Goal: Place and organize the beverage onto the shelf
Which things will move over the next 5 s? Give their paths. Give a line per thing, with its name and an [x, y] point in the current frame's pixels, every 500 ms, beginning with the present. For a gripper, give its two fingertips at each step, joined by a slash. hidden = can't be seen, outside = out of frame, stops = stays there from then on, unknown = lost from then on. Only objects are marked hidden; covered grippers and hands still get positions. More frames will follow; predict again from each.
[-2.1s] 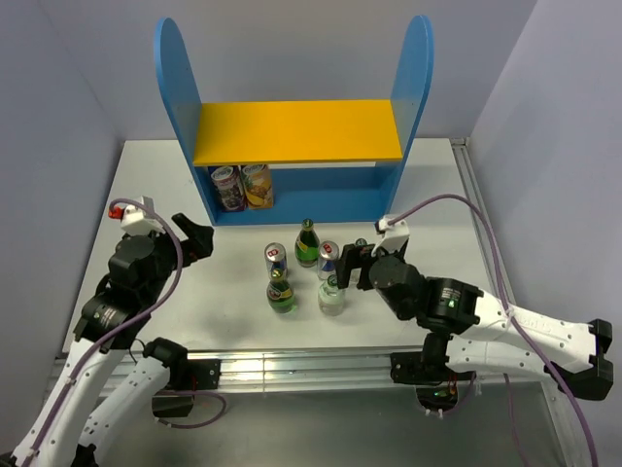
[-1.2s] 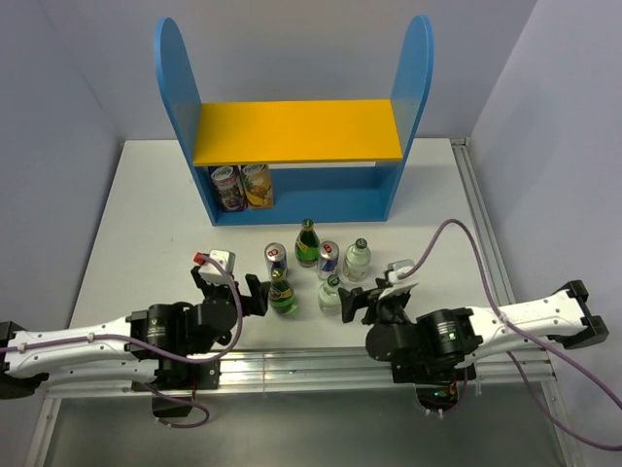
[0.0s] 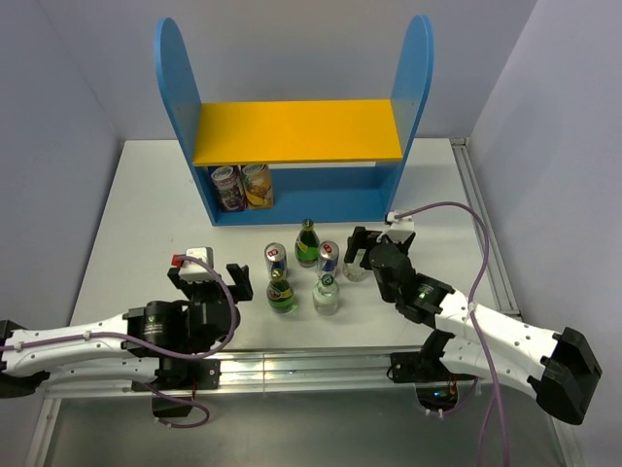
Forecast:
clear glass bottle: [357, 261] [356, 261] [354, 261] [353, 247] [351, 215] [353, 207] hidden hidden hidden hidden [358, 188]
robot's right gripper: [350, 238]/[382, 240] [348, 242]/[372, 243] [357, 238]/[367, 238] [358, 232]/[369, 232] [352, 183]/[364, 183] [360, 175]/[371, 176] [358, 190]/[368, 191] [360, 173]/[370, 176] [357, 166]/[377, 172] [350, 170]/[380, 178] [349, 173]/[383, 182]

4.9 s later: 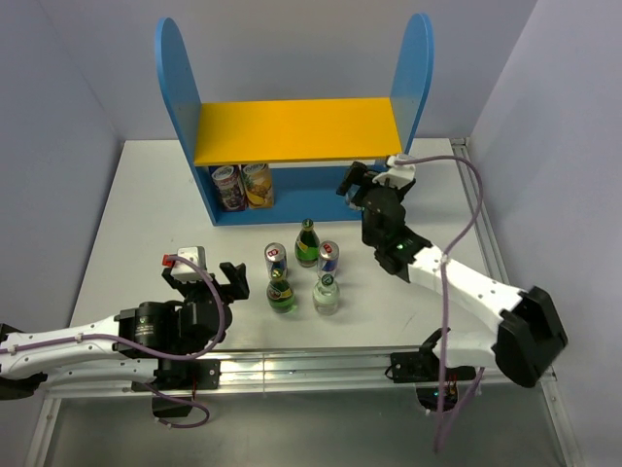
green glass bottle: [307, 244] [307, 244] [307, 244] [306, 244] [306, 243] [319, 211] [340, 147] [363, 120] [370, 109] hidden hidden
robot's right gripper: [349, 169]/[383, 178] [312, 210]/[345, 206] [297, 231]/[329, 225] [298, 228]/[320, 224] [301, 221]/[311, 220] [310, 190]/[322, 188] [353, 101]/[367, 101] [368, 86]/[382, 87] [377, 74]/[390, 76] [355, 76]/[393, 81] [342, 96]/[382, 99]

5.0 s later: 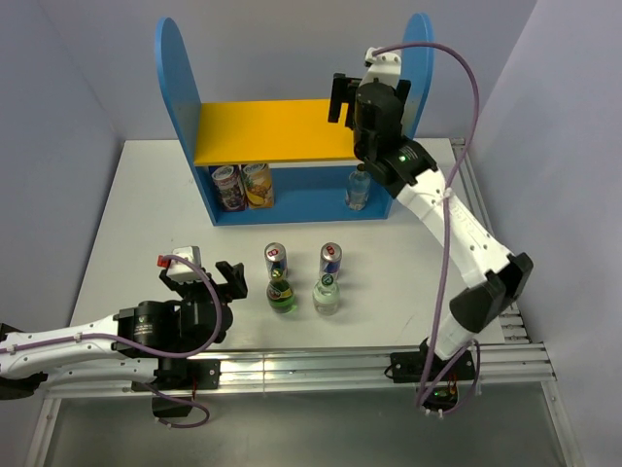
green glass bottle: [281, 292] [281, 292] [281, 292] hidden hidden hidden hidden [316, 147] [324, 117] [336, 113] [336, 113]
robot's right gripper: [342, 97]/[382, 101] [307, 229]/[344, 221] [260, 306]/[292, 286] [252, 296]/[286, 279] [254, 278]/[281, 266] [265, 273]/[275, 269] [273, 252]/[284, 247] [322, 95]/[337, 96] [323, 79]/[336, 79] [333, 76]/[346, 76] [319, 72]/[360, 75]

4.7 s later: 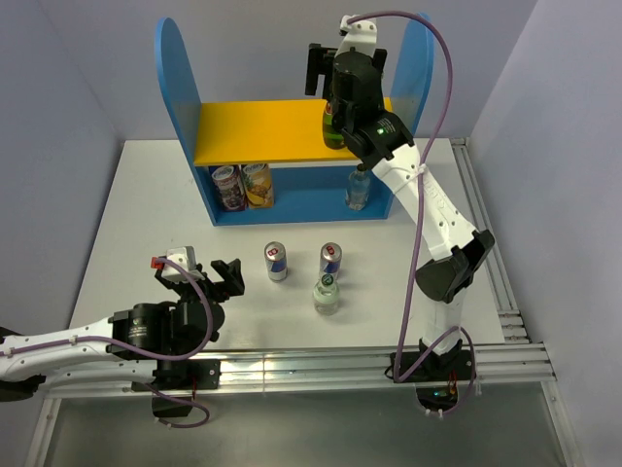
blue and silver Red Bull can: [276, 261] [276, 261] [276, 261] [276, 261] hidden hidden hidden hidden hidden hidden [216, 118]
robot's left gripper: [202, 265]/[237, 260] [202, 265]/[238, 260] [248, 272]/[283, 278] [252, 267]/[285, 270] [266, 252]/[297, 253] [264, 249]/[283, 249] [243, 155]/[266, 151] [218, 109]/[240, 106] [209, 117]/[230, 113] [202, 117]/[239, 111] [197, 117]/[236, 111]
robot's right gripper: [318, 69]/[359, 71] [318, 85]/[361, 88] [340, 205]/[377, 204] [349, 250]/[384, 248] [364, 257]/[397, 256] [376, 261]/[408, 261] [367, 265]/[398, 263] [364, 272]/[394, 270] stops

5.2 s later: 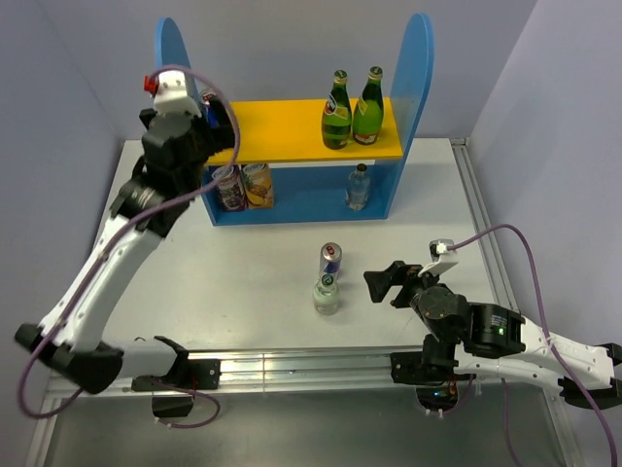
blue and silver Red Bull can: [329, 261] [329, 261] [329, 261] [330, 261] [331, 260] hidden hidden hidden [252, 120] hidden hidden
clear glass bottle: [327, 295] [327, 295] [327, 295] [341, 297] [355, 300] [364, 298] stops
robot's left gripper: [187, 127]/[229, 119] [249, 236]/[282, 239] [277, 277]/[308, 283] [293, 286]/[324, 294] [310, 278]/[341, 287] [319, 252]/[350, 259] [319, 250]/[337, 254] [288, 171]/[310, 171] [241, 114]/[264, 110] [239, 112]/[261, 109] [231, 108]/[269, 104]

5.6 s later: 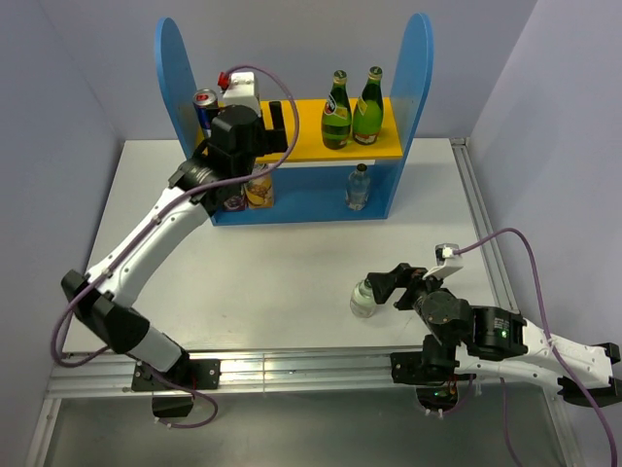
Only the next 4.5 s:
robot's left gripper: [238, 129]/[278, 127] [230, 201]/[270, 201] [215, 227]/[253, 226] [209, 235]/[247, 233] [199, 242]/[237, 239] stops
robot's right gripper: [369, 274]/[398, 275] [356, 291]/[386, 295] [344, 305]/[377, 310] [348, 297]/[381, 303] [352, 289]/[377, 294] [320, 267]/[345, 271] [307, 212]/[331, 215] [318, 204]/[341, 208] [315, 196]/[337, 201] [311, 194]/[339, 200]

